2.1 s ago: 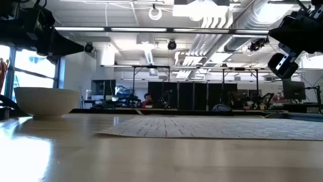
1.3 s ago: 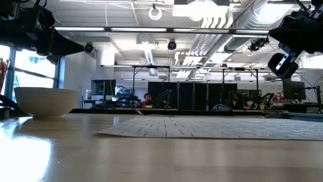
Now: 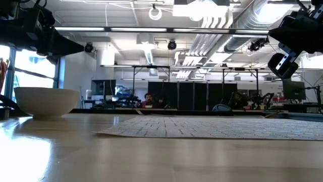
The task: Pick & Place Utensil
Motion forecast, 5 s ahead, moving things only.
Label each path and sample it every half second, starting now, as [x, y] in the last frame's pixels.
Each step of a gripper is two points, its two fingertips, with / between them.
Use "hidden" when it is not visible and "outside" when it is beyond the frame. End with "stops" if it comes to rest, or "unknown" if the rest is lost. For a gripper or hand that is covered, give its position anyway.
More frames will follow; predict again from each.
robot's left gripper: [84, 48]/[84, 48] [83, 37]/[83, 37] [94, 43]/[93, 39] [99, 27]/[97, 21] [94, 43]/[95, 37] [77, 64]/[84, 61] [59, 82]/[68, 84] [60, 93]/[70, 95] [64, 94]/[69, 94] stops

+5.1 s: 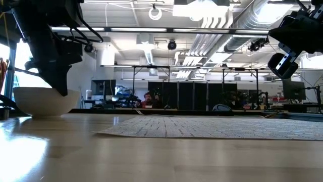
white bowl: [46, 102] [60, 97] [74, 92] [128, 87] [205, 94] [223, 102] [225, 100] [229, 102] [234, 103] [239, 104] [239, 104]
robot's left gripper: [66, 94]/[66, 94] [72, 89]/[72, 89] [88, 81]/[88, 81] [134, 79]/[134, 79] [197, 85]/[196, 85] [213, 94]/[213, 94] [218, 90]/[217, 90] [220, 97]/[219, 97] [225, 93]/[225, 94] [228, 90]/[227, 93] [223, 76]/[222, 77]

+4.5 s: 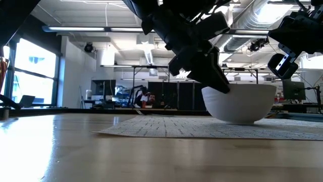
faceted gold cup: [0, 87] [0, 87] [0, 87] [0, 87] [0, 87] [0, 87] [0, 87] [0, 87] [2, 87] [11, 88] [18, 88]
robot's left gripper: [228, 90]/[227, 93] [223, 76]/[222, 77] [171, 36]/[166, 30] outside outside outside outside outside outside outside outside
robot's right gripper: [270, 35]/[269, 35] [270, 35]/[269, 35] [269, 36]/[269, 37] [269, 39]/[268, 39] [268, 43]/[268, 43] [268, 40]/[268, 41] [263, 42]/[262, 43] [259, 44]/[259, 45] stops

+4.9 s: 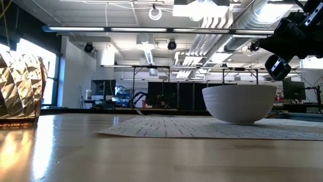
faceted gold cup: [17, 88] [25, 88] [34, 88] [46, 90] [56, 89] [57, 89] [58, 89] [61, 89] [65, 88] [68, 88] [76, 87]
robot's left gripper: outside [3, 96]/outside [28, 88]/[12, 88] [40, 107]/[38, 111] [49, 111]/[52, 110] [52, 108]/[56, 107] [54, 100]/[55, 100] [61, 100]/[63, 103] [69, 98]/[74, 101] [82, 101]/[93, 105] [88, 105]/[98, 107]

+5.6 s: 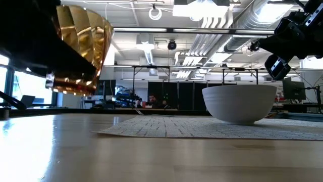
faceted gold cup: [78, 51] [72, 21] [92, 32] [99, 31] [98, 22] [98, 17] [102, 18] [105, 20] [107, 20] [107, 14] [108, 10]
robot's left gripper: [93, 78]/[96, 72] [93, 53]/[87, 34] [108, 62]/[111, 47] [115, 59]/[118, 44] [115, 47]/[114, 27] [117, 44]/[114, 26] [119, 39]/[117, 20] [125, 48]/[124, 32] [126, 47]/[125, 31] [127, 42]/[128, 23] [127, 40]/[127, 19]
robot's right gripper: [259, 45]/[259, 45] [252, 47]/[252, 48] [250, 15]/[250, 15] outside outside outside outside/[151, 8] outside/[119, 27] outside/[109, 28] outside/[110, 16] outside/[112, 14]

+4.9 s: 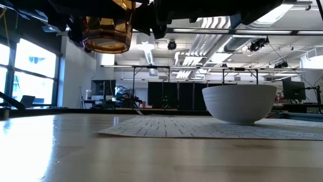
faceted gold cup: [108, 11] [106, 7] [107, 5] [111, 7] [139, 11] [188, 28] [240, 51] [257, 74] [265, 83] [265, 90] [264, 97]
robot's left gripper: [128, 41]/[128, 21] [123, 30]/[123, 8] [122, 27]/[122, 3] [120, 31]/[119, 3] [98, 60]/[91, 43] [96, 64]/[91, 46] [95, 65]/[90, 47] [94, 66]/[87, 48] stops
robot's right gripper: outside/[111, 14] outside/[113, 4] outside/[112, 4] outside/[113, 10] outside/[141, 12] [186, 12]/[198, 21] [231, 49]/[245, 52] [251, 75]/[269, 74] [251, 79]/[271, 76] [252, 87]/[274, 84] [252, 94]/[274, 90]

